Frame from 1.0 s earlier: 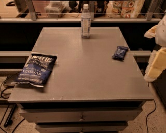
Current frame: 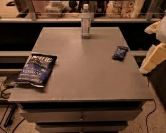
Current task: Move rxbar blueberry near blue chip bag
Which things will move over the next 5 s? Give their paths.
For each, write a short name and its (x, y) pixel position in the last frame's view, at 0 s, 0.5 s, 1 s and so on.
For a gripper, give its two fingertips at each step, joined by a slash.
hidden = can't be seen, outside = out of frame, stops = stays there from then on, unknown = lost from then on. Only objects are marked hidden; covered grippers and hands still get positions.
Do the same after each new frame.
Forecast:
white robot gripper with yellow fingers: (142, 71)/(145, 31) (137, 66)/(141, 29) (132, 62)/(137, 28) (127, 59)/(134, 27) (122, 55)/(131, 26) (119, 55)/(128, 29) (117, 57)/(125, 33) (115, 59)/(123, 38) (115, 62)/(124, 42) (115, 61)/(122, 46) (116, 59)/(119, 48)

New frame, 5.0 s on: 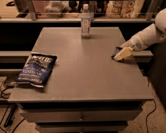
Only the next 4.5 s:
small dark blue RXBAR blueberry bar: (119, 54) (118, 52) (116, 50) (111, 41) (108, 36) (97, 41) (86, 45) (76, 55) (65, 64) (61, 74)
white robot gripper with yellow fingers: (116, 59)/(119, 48) (114, 57)/(118, 46) (113, 55)/(116, 44) (108, 47)/(110, 33) (104, 42)/(106, 26) (93, 47)/(95, 31) (83, 52)/(84, 36) (73, 60)/(73, 46) (63, 68)/(63, 55) (59, 66)/(59, 61)

